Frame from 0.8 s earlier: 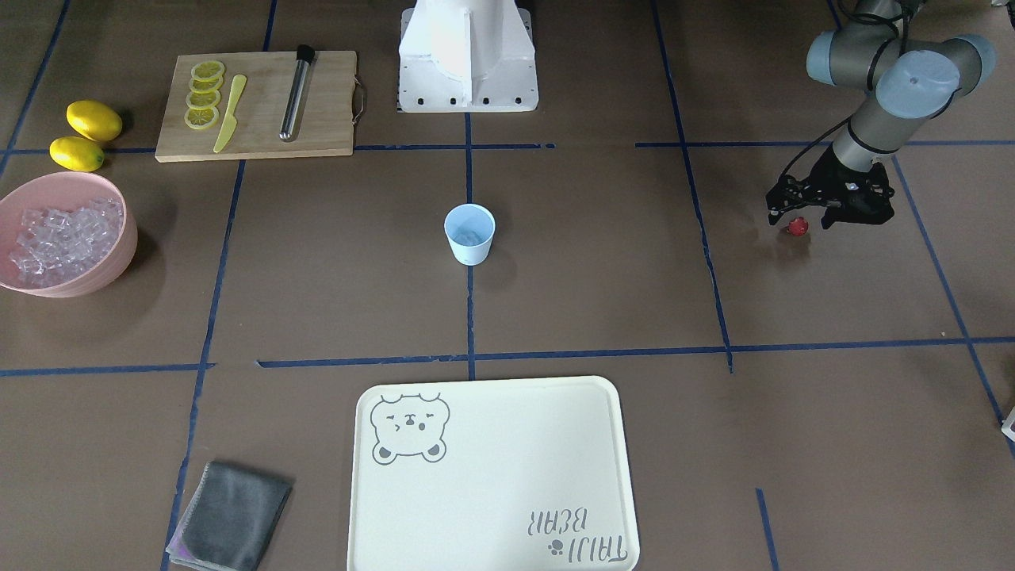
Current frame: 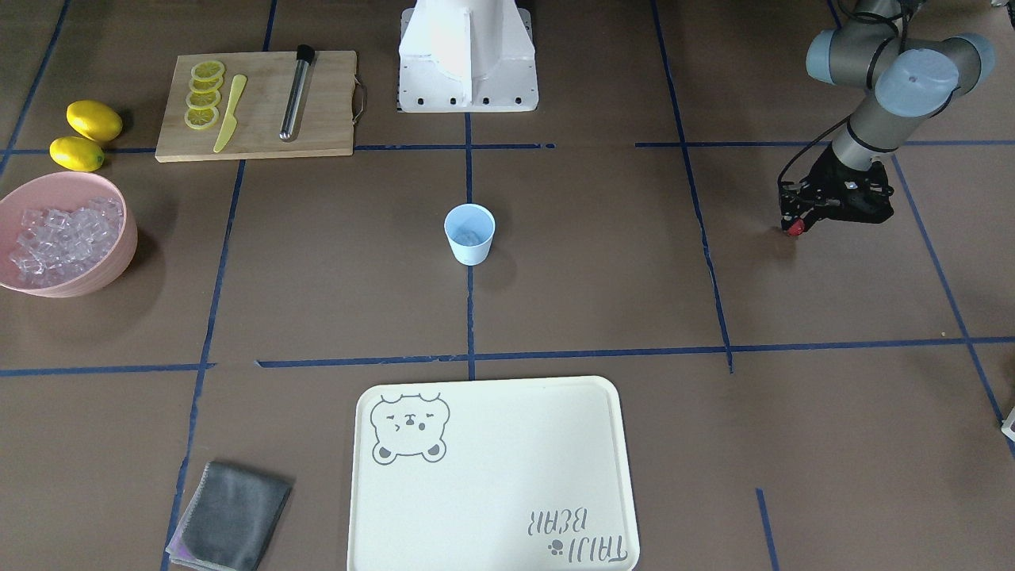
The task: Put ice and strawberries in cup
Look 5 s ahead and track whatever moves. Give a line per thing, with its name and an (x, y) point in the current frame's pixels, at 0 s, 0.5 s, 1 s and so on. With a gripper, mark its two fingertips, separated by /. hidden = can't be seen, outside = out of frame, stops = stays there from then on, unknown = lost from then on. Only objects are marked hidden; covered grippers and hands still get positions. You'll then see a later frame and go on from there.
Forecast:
red strawberry: (795, 228) (793, 210) (786, 185) (771, 147) (632, 137) (561, 165) (523, 191) (485, 216) (467, 231) (469, 237) (471, 243)
robot's left gripper: (804, 227)/(784, 225) (797, 215)/(781, 213) (803, 179)/(785, 176) (775, 137)/(755, 134) (640, 138)/(619, 137) (537, 183)/(517, 184) (479, 229)/(460, 231) (475, 227)/(456, 229) (481, 223)/(446, 226) (504, 214)/(446, 217) (625, 205)/(564, 199)

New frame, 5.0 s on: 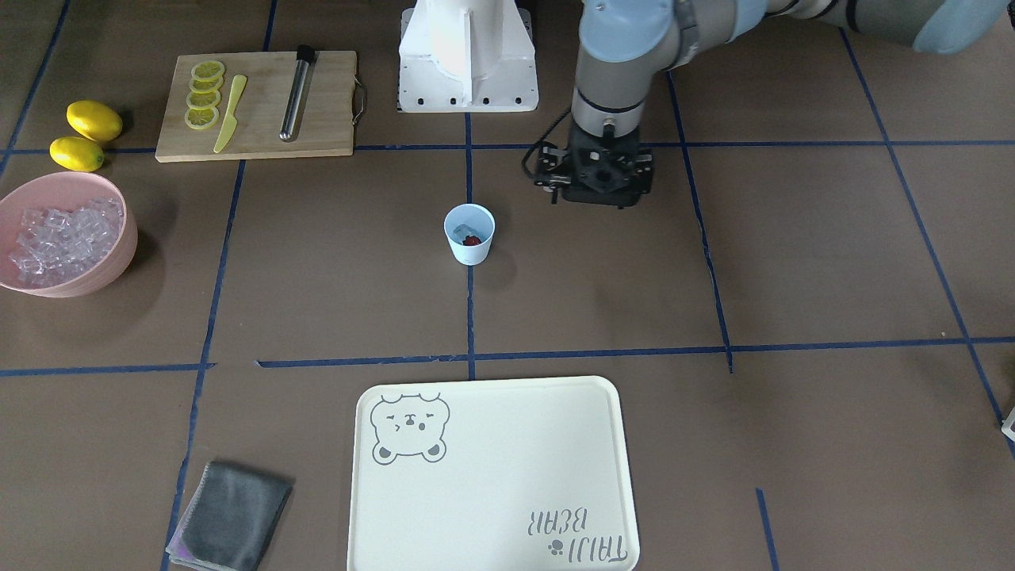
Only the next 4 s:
robot's left gripper: (622, 205)/(561, 199) (801, 206)/(731, 195) (960, 176)/(888, 166) outside outside stops

